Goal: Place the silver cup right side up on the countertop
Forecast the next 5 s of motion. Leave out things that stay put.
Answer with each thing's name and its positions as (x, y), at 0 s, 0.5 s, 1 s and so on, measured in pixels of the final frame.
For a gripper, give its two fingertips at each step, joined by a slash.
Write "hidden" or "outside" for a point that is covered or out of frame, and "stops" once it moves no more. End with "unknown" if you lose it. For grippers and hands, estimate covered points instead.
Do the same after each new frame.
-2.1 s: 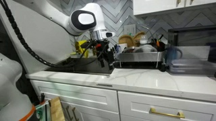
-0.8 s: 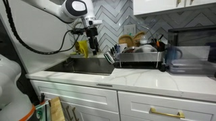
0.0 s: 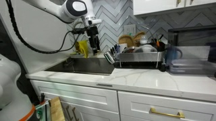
gripper: (97, 53)/(99, 50) (101, 53)/(102, 50) (103, 55)/(104, 52) (106, 55)/(106, 52) (108, 55)/(107, 53) (108, 56)/(108, 54) (108, 57)/(108, 55) (109, 56)/(108, 54) (110, 53)/(110, 51) stops

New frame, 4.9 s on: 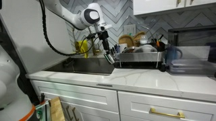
silver cup: (109, 58) (109, 58) (109, 58) (109, 58) (109, 57) (110, 54) (109, 52) (109, 51) (109, 52) (109, 56) (110, 56)
gripper: (109, 54)/(109, 51) (108, 56)/(109, 54) (108, 58)/(108, 56) (109, 59)/(110, 57) (109, 59)/(109, 57) (109, 56)/(109, 54) (109, 52)/(109, 50) (109, 51)/(109, 49) (109, 53)/(109, 51) (109, 56)/(109, 55) (109, 58)/(109, 56)

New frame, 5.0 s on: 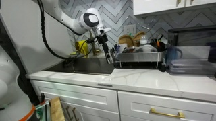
silver cup: (110, 56) (110, 57) (110, 54) (110, 51) (110, 48) (112, 46) (114, 45) (119, 44) (122, 47) (124, 55) (124, 63)
gripper: (109, 58)/(109, 56) (110, 58)/(109, 56) (110, 56)/(110, 55) (109, 52)/(109, 50) (110, 47)/(110, 46) (113, 45)/(113, 44) (115, 44)/(115, 44) (120, 43)/(120, 43) (123, 46)/(124, 46) (125, 55)/(125, 53) (124, 64)/(125, 60)

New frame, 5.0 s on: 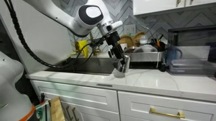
silver cup: (124, 63) (124, 70) (125, 73) (127, 73) stops
gripper: (124, 64)/(125, 60) (125, 70)/(125, 66) (126, 74)/(126, 70) (128, 75)/(128, 70) (127, 74)/(127, 69) (127, 72)/(126, 66) (128, 70)/(128, 64) (132, 68)/(131, 64) (134, 72)/(134, 66) (132, 78)/(134, 72) (131, 81)/(135, 74)

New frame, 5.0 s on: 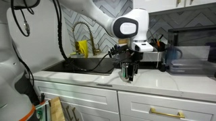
silver cup: (127, 72) (127, 72) (126, 72) (126, 72) (126, 72) (127, 71) (133, 68) (139, 66) (140, 68) (138, 72) (137, 73)
gripper: (131, 81)/(135, 74) (128, 79)/(134, 73) (124, 79)/(132, 73) (122, 78)/(130, 73) (122, 77)/(128, 73) (123, 77)/(129, 73) (131, 73)/(135, 69) (140, 71)/(142, 66) (143, 74)/(144, 68) (141, 78)/(141, 72) (140, 78)/(141, 72)

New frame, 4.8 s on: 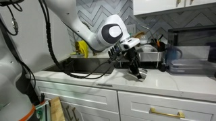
silver cup: (137, 73) (136, 73) (135, 74) (135, 74) (134, 75) (134, 74) (135, 72) (135, 68) stops
gripper: (140, 78)/(141, 72) (141, 78)/(141, 72) (139, 78)/(140, 72) (138, 79)/(139, 72) (137, 79)/(139, 71) (138, 78)/(140, 70) (142, 74)/(144, 65) (148, 73)/(151, 64) (148, 74)/(151, 64) (142, 75)/(146, 66) (144, 78)/(147, 69)

